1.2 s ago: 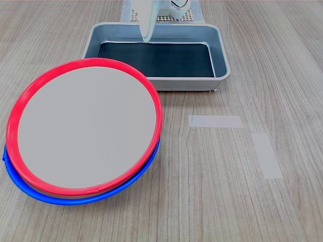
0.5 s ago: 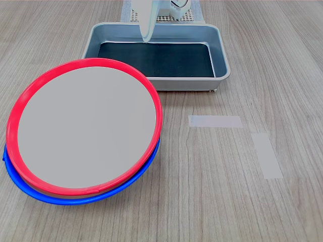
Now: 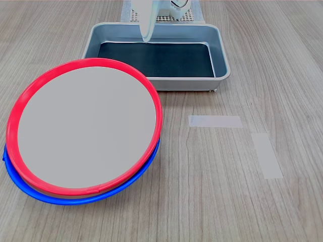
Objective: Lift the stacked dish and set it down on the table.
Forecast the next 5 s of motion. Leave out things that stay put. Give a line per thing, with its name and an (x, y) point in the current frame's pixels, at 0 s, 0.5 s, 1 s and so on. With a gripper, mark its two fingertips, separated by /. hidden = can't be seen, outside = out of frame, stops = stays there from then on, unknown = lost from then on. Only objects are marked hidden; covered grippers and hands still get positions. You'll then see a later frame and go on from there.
red-rimmed white dish: (85, 127) (85, 127) (85, 127) (84, 128) (82, 124) (153, 91) (214, 97) (238, 139) (236, 140) stops
white robot gripper: (145, 39)/(147, 42) (141, 32)/(142, 34) (108, 48)/(115, 48) (97, 76)/(103, 72) (93, 72)/(99, 70) (142, 40)/(143, 40) (187, 46)/(184, 46) (209, 90)/(202, 87) (212, 99)/(203, 95) (186, 58)/(182, 55) (162, 30)/(162, 30)

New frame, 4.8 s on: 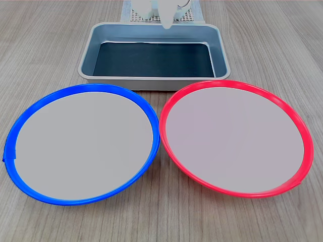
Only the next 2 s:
white robot gripper: (167, 28)/(166, 26) (156, 33)/(156, 35) (155, 40)/(155, 43) stops

